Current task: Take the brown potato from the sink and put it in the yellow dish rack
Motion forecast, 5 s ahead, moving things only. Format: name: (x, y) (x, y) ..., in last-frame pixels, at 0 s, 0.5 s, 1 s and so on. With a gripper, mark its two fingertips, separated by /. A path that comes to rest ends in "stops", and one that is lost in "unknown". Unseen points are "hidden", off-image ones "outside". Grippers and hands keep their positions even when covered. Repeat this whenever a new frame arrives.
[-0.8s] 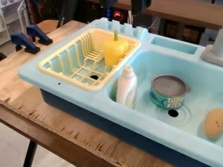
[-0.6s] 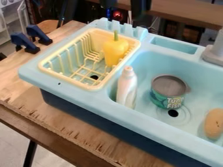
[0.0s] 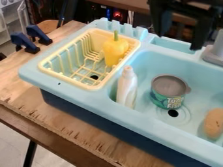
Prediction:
brown potato: (215, 123) (215, 123) (215, 123) (215, 123) (215, 123) (215, 124) (217, 116) (220, 105) (218, 77) (134, 35) (92, 55)
black robot gripper: (160, 36)/(194, 50) (176, 72)/(209, 87) (187, 89)/(215, 104) (199, 106)/(222, 121) (199, 114)/(222, 129) (201, 119)/(222, 132) (206, 111)/(222, 124) (211, 101)/(222, 113) (207, 73)/(222, 85) (117, 30)/(137, 40) (77, 51)/(95, 60)

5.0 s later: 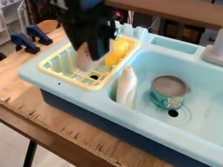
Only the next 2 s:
brown potato: (92, 55) (87, 60) (81, 59) (81, 62) (85, 74)
black robot gripper: (77, 51)/(95, 60) (75, 58)/(92, 66) (70, 59)/(87, 65) (73, 63)/(89, 68) (77, 77)/(92, 81)

